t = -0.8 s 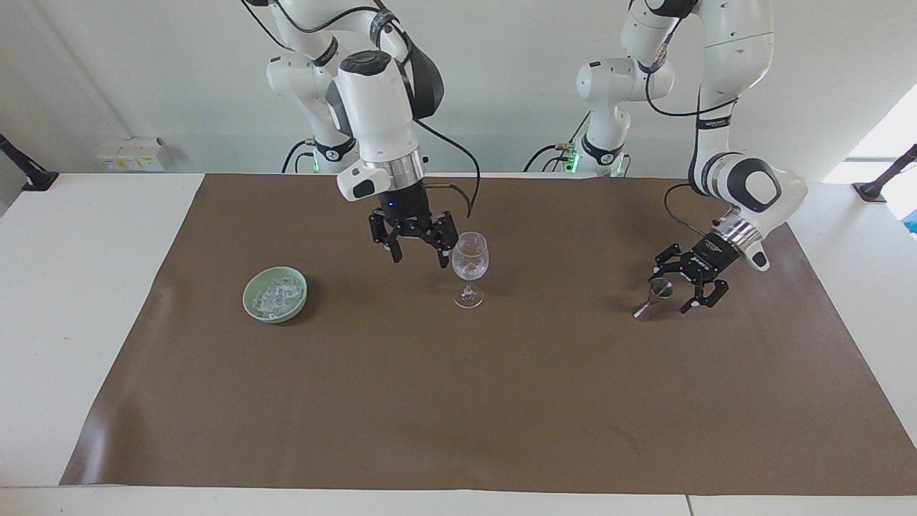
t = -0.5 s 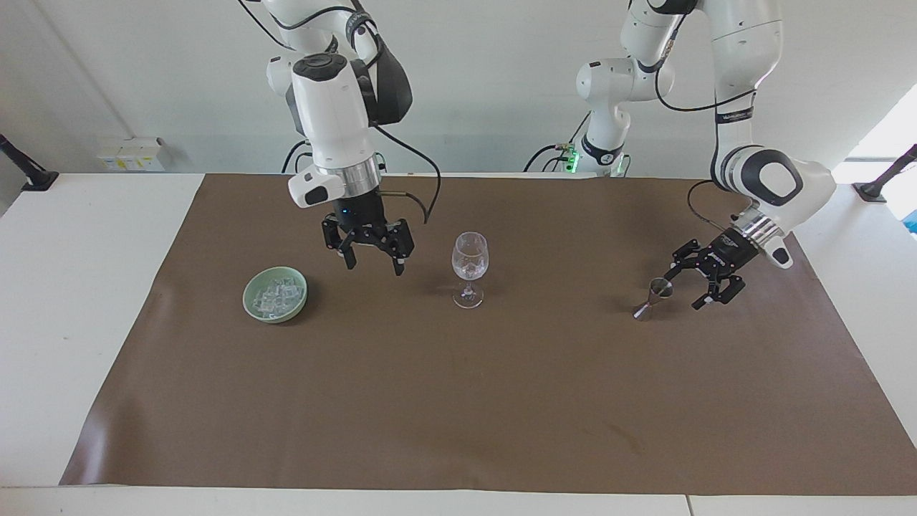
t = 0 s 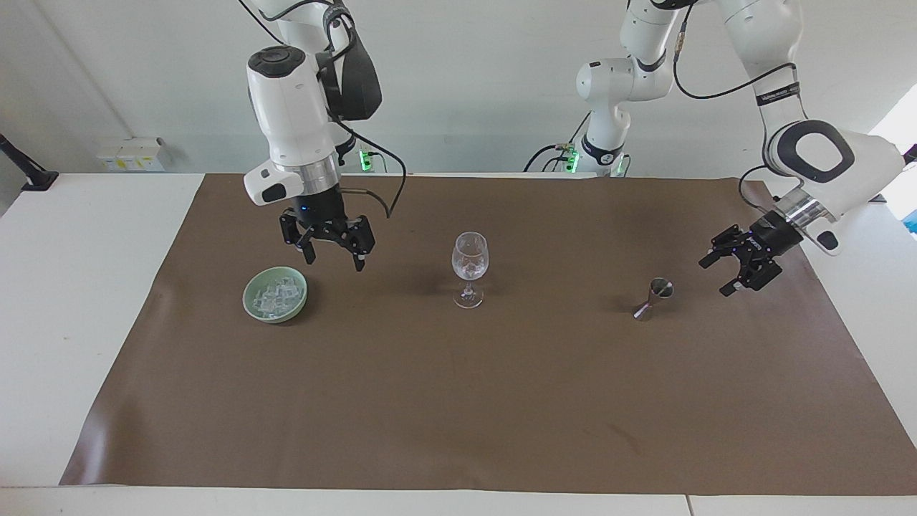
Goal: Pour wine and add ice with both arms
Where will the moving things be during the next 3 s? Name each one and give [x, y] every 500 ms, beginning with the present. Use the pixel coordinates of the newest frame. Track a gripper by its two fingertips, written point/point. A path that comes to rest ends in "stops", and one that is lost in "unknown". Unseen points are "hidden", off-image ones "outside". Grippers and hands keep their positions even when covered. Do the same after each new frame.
robot's left gripper: [732, 288]/[714, 263] [755, 254]/[751, 235] [769, 226]/[779, 211] [769, 192]/[799, 185] [729, 154]/[777, 153] [713, 152]/[764, 153] [710, 155]/[762, 159]
robot's right gripper: [300, 257]/[346, 263] [270, 230]/[316, 237] [230, 204]/[278, 209] [203, 188]/[252, 191] [207, 184]/[256, 187] stops

